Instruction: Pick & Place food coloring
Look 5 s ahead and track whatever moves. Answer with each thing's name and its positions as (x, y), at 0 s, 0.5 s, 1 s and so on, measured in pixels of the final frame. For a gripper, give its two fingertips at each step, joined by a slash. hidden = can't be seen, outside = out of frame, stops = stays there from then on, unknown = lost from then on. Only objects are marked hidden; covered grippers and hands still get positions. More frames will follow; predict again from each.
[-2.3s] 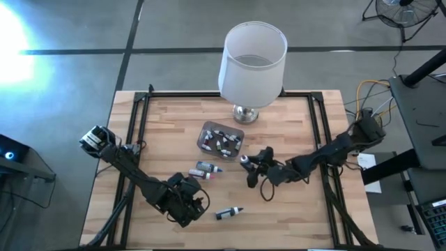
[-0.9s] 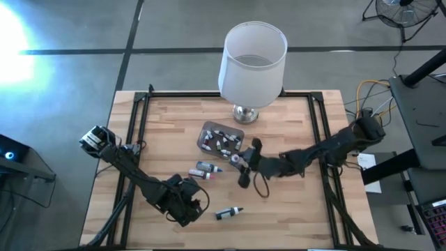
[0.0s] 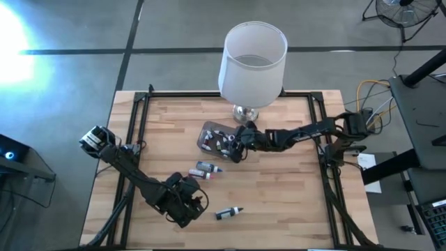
dark-capped food coloring bottle: (232, 141) (227, 142) (221, 139) (220, 141) (224, 145) (226, 146) (232, 148) stops
robot's left gripper: (196, 188)/(202, 196) (195, 185)/(201, 193) (195, 185)/(201, 193) (193, 185)/(199, 194) (192, 187)/(198, 195) (192, 188)/(197, 196) (193, 187)/(198, 195) (196, 188)/(201, 196) (210, 209)/(212, 219) (216, 218)/(218, 228) (215, 218)/(218, 228)
robot's right gripper: (227, 142)/(230, 137) (223, 145)/(226, 140) (218, 140)/(221, 135) (216, 141)/(219, 136) (220, 145)/(223, 140) (223, 148)/(227, 142) (224, 148)/(230, 138) (246, 154)/(250, 142) (250, 202)/(247, 189) (240, 215)/(236, 201) (238, 215)/(236, 206)

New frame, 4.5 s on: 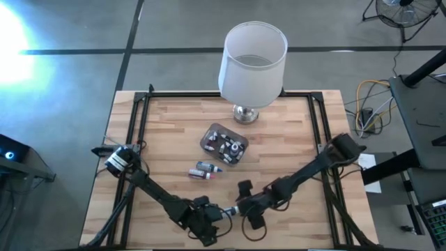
black-capped food coloring bottle: (228, 213) (227, 213) (218, 201) (218, 192) (219, 191) (219, 191) (219, 190) hidden (271, 165) (276, 167) (288, 175)
robot's left gripper: (216, 218)/(218, 228) (215, 218)/(218, 228) (208, 222)/(213, 231) (200, 205)/(206, 212) (200, 200)/(206, 208) (199, 198)/(205, 206) (195, 198)/(201, 206) (197, 197)/(203, 204) (201, 194)/(208, 200) stops
robot's right gripper: (240, 215)/(236, 201) (238, 215)/(236, 206) (236, 203)/(235, 201) (235, 201)/(235, 194) (230, 201)/(231, 186) (224, 199)/(227, 187) (227, 195)/(229, 188) (244, 173)/(244, 172) (283, 161)/(283, 159) (290, 173)/(291, 171) (281, 168)/(283, 163)

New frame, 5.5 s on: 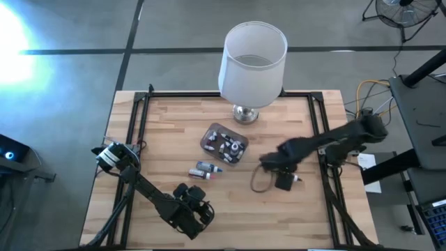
black-capped food coloring bottle: (289, 176) (288, 175) (288, 175) (286, 184) (283, 192) (296, 200) (312, 207) (311, 204) stops
robot's right gripper: (285, 178)/(288, 169) (295, 182)/(298, 171) (292, 183)/(294, 174) (272, 188)/(276, 187) (282, 200)/(286, 201) (307, 211)/(313, 209) (314, 212)/(321, 210) (308, 211)/(317, 208) (307, 196)/(316, 190) (311, 204)/(310, 190) (317, 206)/(317, 191)

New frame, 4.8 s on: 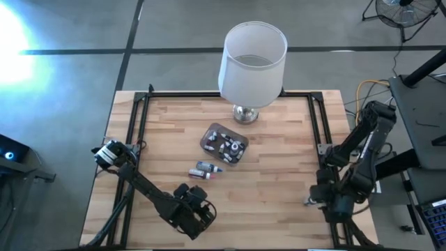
black-capped food coloring bottle: (310, 202) (310, 201) (297, 192) (284, 183) (265, 170) (230, 147) hidden hidden hidden (221, 135) (221, 135)
robot's left gripper: (203, 196)/(210, 203) (204, 199)/(211, 206) (205, 199)/(211, 206) (205, 199)/(211, 206) (204, 199)/(211, 206) (202, 203)/(210, 209) (196, 204)/(203, 209) (192, 201)/(200, 206) (191, 200)/(199, 205) (192, 190)/(199, 196) (202, 171)/(206, 180)
robot's right gripper: (319, 208)/(316, 193) (316, 202)/(316, 188) (314, 203)/(314, 193) (304, 196)/(305, 191) (267, 167)/(268, 162) (228, 146)/(230, 141) (216, 140)/(217, 135) (219, 138)/(220, 134) (220, 137)/(222, 130) (221, 135)/(224, 125) (247, 156)/(247, 144)

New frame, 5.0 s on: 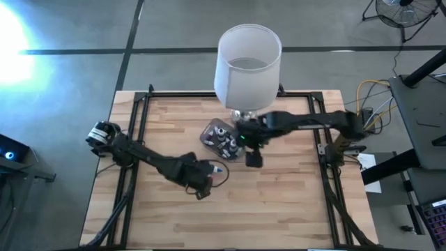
robot's left gripper: (202, 171)/(206, 180) (206, 168)/(206, 178) (209, 174)/(209, 183) (203, 174)/(202, 183) (204, 175)/(202, 182) (205, 175)/(203, 182) (209, 172)/(209, 179) (206, 162)/(209, 168) (206, 143)/(210, 148) (215, 127)/(218, 132) (217, 134)/(219, 139)
robot's right gripper: (247, 156)/(247, 144) (258, 159)/(261, 147) (256, 169)/(262, 159) (255, 169)/(261, 160) (254, 167)/(260, 158) (254, 165)/(260, 157) (254, 165)/(260, 156) (255, 165)/(260, 156) (256, 165)/(262, 156) stops

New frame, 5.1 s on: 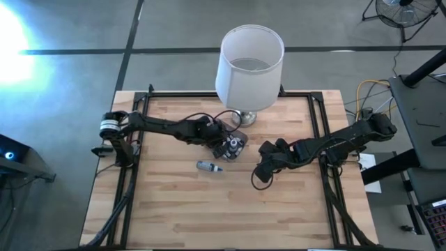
blue-capped food coloring bottle: (209, 167) (209, 167) (209, 167) (209, 167) (209, 167) hidden hidden hidden hidden hidden (212, 155)
robot's left gripper: (217, 134)/(220, 138) (218, 131)/(221, 136) (215, 132)/(219, 137) (212, 130)/(217, 137) (214, 156)/(214, 164) (220, 167)/(220, 175) (215, 165)/(214, 173) (210, 163)/(208, 171) (210, 166)/(208, 174) (206, 167)/(205, 171) (213, 146)/(215, 149)

